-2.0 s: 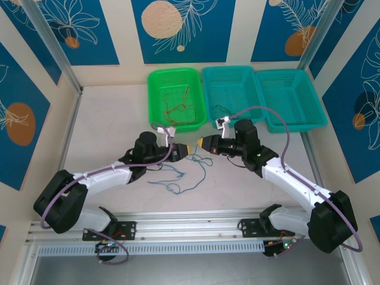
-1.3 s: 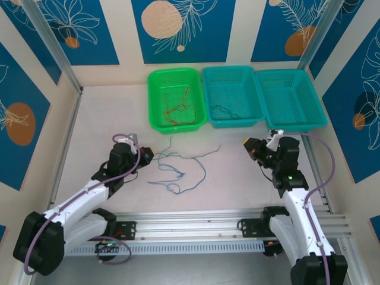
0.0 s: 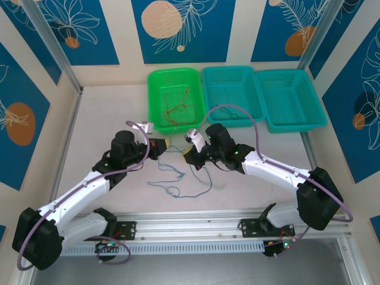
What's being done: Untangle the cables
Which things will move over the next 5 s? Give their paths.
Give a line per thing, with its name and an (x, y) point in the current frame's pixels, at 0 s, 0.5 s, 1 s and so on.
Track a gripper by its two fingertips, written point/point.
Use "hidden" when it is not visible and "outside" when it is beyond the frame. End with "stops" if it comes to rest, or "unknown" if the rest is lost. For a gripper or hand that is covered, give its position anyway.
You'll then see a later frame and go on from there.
green cable: (191, 162) (221, 142) (228, 101) (229, 83) (227, 101) stops
blue cable with dark tip: (169, 162) (169, 162) (169, 162) (169, 162) (169, 162) (169, 162) (169, 162) (169, 161) (166, 156) (163, 152) (163, 150)
robot's left gripper: (168, 141)/(168, 141) (168, 140)/(176, 144) (170, 146)/(178, 151) (166, 149)/(175, 155) (159, 155)/(171, 158) (152, 159)/(166, 159) (154, 157)/(165, 156) (158, 158)/(160, 158) (164, 148)/(164, 148) (152, 127)/(152, 127) (153, 128)/(153, 128)
robot's right gripper: (183, 155)/(183, 155) (216, 119)/(217, 119) (230, 75)/(230, 75) (230, 70)/(230, 70) (226, 83)/(234, 87) (203, 112)/(212, 113) (178, 163)/(187, 161) (179, 166)/(189, 164) (177, 173)/(188, 170) (186, 166)/(191, 166) (180, 167)/(188, 164)

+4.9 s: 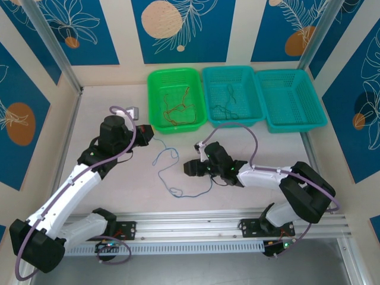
long blue cable: (167, 170) (167, 170) (194, 160) (187, 164) (185, 169) (185, 170) (185, 169) (192, 164) (209, 160) (217, 160) (212, 166)
blue cable with dark tip: (163, 150) (161, 150) (201, 145) (194, 153) (193, 156) (194, 157) (195, 156) (202, 151) (218, 150) (223, 150) (215, 151)
short blue cable: (199, 188) (199, 188) (200, 183) (200, 183) (201, 184) (201, 184) (201, 184) (203, 183) (210, 179) stops
robot's left gripper: (152, 128)/(152, 128) (149, 128)/(149, 128) (120, 128)/(120, 128) (151, 147)/(160, 145) (167, 150)/(176, 161) (183, 160)/(187, 169) (190, 162)/(190, 162) (177, 151)/(177, 151) (153, 146)/(153, 146) (166, 151)/(174, 159) (173, 150)/(182, 167)
robot's right gripper: (184, 167)/(192, 164) (168, 159)/(172, 157) (211, 153)/(212, 154) (201, 156)/(201, 156) (198, 157)/(198, 157) (197, 159)/(197, 159) (195, 158)/(195, 158) (212, 149)/(212, 149) (244, 153)/(245, 154) (216, 153)/(217, 153) (197, 153)/(197, 153)

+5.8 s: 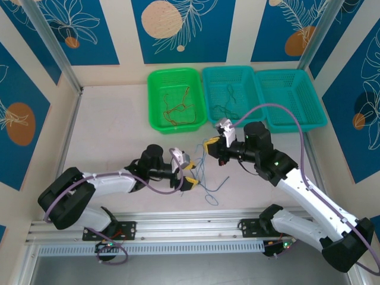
long blue cable: (204, 175) (208, 167) (213, 163) (206, 160) (204, 159) (204, 159) (194, 162) (188, 165) (188, 167) (186, 166) (187, 159)
blue cable with dark tip: (202, 153) (209, 149) (221, 146) (213, 142) (210, 143) (210, 151) (184, 153) (168, 152) (169, 151) (167, 148) (165, 147)
robot's left gripper: (196, 168)/(198, 182) (193, 168)/(196, 183) (173, 144)/(185, 157) (187, 159)/(195, 170) (205, 159)/(206, 159) (196, 156)/(196, 156) (154, 148)/(154, 148) (162, 156)/(162, 156) (164, 149)/(164, 149) (163, 147)/(163, 147) (149, 148)/(150, 148)
robot's right gripper: (205, 144)/(205, 144) (218, 136)/(218, 135) (228, 136)/(229, 136) (221, 135)/(222, 135) (217, 133)/(217, 133) (241, 138)/(241, 138) (273, 156)/(273, 156) (204, 158)/(213, 153) (178, 162)/(185, 150) (170, 153)/(171, 153) (194, 135)/(194, 135)

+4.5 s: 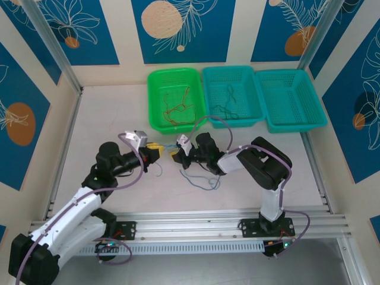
long blue cable: (186, 166) (187, 159) (188, 157) (178, 159) (178, 158) (177, 157) (171, 150) (166, 152) (166, 153) (168, 153) (172, 153)
blue cable with dark tip: (167, 148) (165, 147) (170, 153) (166, 151) (166, 153) (166, 152) (213, 147) (251, 139) (268, 114) (277, 97) (275, 109)
short blue cable: (203, 182) (203, 182) (203, 182) (195, 181) (195, 181) (195, 181) (194, 178) stops
robot's left gripper: (163, 147)/(163, 147) (149, 148)/(149, 148) (150, 151)/(150, 151) (153, 144)/(153, 144) (158, 146)/(158, 146) (158, 146)/(158, 146) (128, 142)/(128, 142) (125, 146)/(125, 146) (137, 148)/(137, 148) (143, 148)/(143, 148) (154, 149)/(154, 149)
robot's right gripper: (170, 153)/(171, 153) (194, 135)/(195, 135) (220, 140)/(220, 140) (221, 138)/(222, 139) (171, 152)/(178, 148) (161, 160)/(163, 160) (213, 149)/(213, 149) (249, 143)/(249, 144) (268, 98)/(268, 98) (282, 80)/(285, 88) (266, 83)/(275, 99)

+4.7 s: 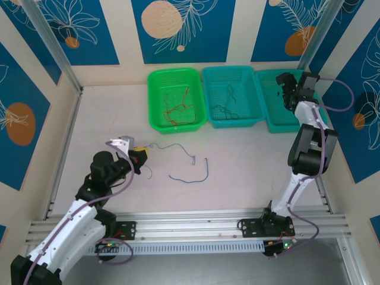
long blue cable: (169, 153) (175, 153) (177, 152) (182, 148) (187, 144) (232, 126) (287, 104) (294, 83) (289, 82) (280, 95) (274, 109)
blue cable with dark tip: (278, 98) (274, 116) stops
robot's left gripper: (147, 148)/(147, 148) (157, 148)/(157, 148) (162, 144)/(162, 144) (173, 133)/(174, 133) (180, 128)/(180, 128) (168, 131)/(179, 145) (166, 136)/(178, 152) (168, 138)/(180, 153) (171, 138)/(184, 151) (164, 139)/(177, 151) (161, 142)/(174, 154)
robot's right gripper: (279, 79)/(286, 95) (280, 88)/(284, 106) (240, 95)/(253, 102) (189, 157)/(196, 140) (176, 138)/(179, 133) (234, 83)/(234, 83) (285, 83)/(285, 83) (294, 58)/(294, 58) (303, 58)/(304, 58) (275, 92)/(289, 105) (265, 95)/(277, 107)

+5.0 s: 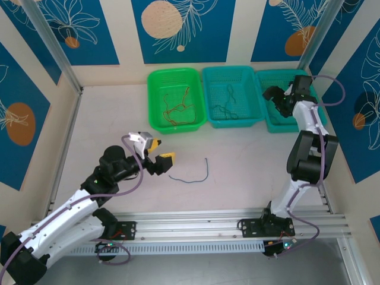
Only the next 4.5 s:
short blue cable: (194, 175) (194, 175) (194, 175) (194, 173) (237, 123) (278, 93) (273, 109) stops
robot's left gripper: (161, 142)/(174, 154) (154, 151)/(169, 161) (160, 168)/(174, 176) (157, 167)/(171, 177) (163, 150)/(175, 161) (159, 145)/(175, 155) (125, 139)/(148, 143) (106, 144)/(128, 144) (111, 140)/(131, 140) unknown
robot's right gripper: (265, 95)/(277, 107) (222, 130)/(237, 134) (205, 171)/(217, 172) (207, 166)/(207, 166) (253, 121)/(254, 121) (291, 98)/(292, 103) (258, 114)/(271, 125) (246, 139)/(265, 142) (241, 133)/(260, 133) unknown

